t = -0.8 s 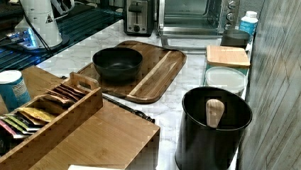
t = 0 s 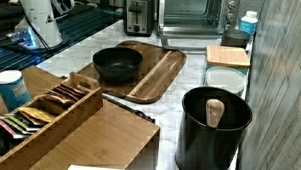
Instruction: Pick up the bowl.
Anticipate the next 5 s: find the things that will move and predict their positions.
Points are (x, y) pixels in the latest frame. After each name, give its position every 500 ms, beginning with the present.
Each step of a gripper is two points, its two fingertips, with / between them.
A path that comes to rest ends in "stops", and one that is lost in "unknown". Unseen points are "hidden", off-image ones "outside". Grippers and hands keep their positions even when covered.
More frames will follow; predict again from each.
black bowl: (118, 64) (118, 64) (118, 64) (118, 64) (118, 64) (118, 64) (118, 64) (118, 65) (119, 65) (127, 61) (134, 58)
black robot gripper: outside outside (97, 18)/(125, 22) (91, 27)/(119, 30) (85, 36)/(114, 38) (80, 44)/(109, 46) (80, 49)/(108, 49) (86, 56)/(105, 55) (96, 63)/(100, 62) (103, 58)/(107, 56) (110, 53)/(114, 51)

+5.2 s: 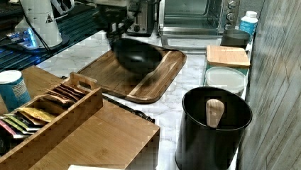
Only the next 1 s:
black bowl: (137, 56) (157, 33) (177, 9)

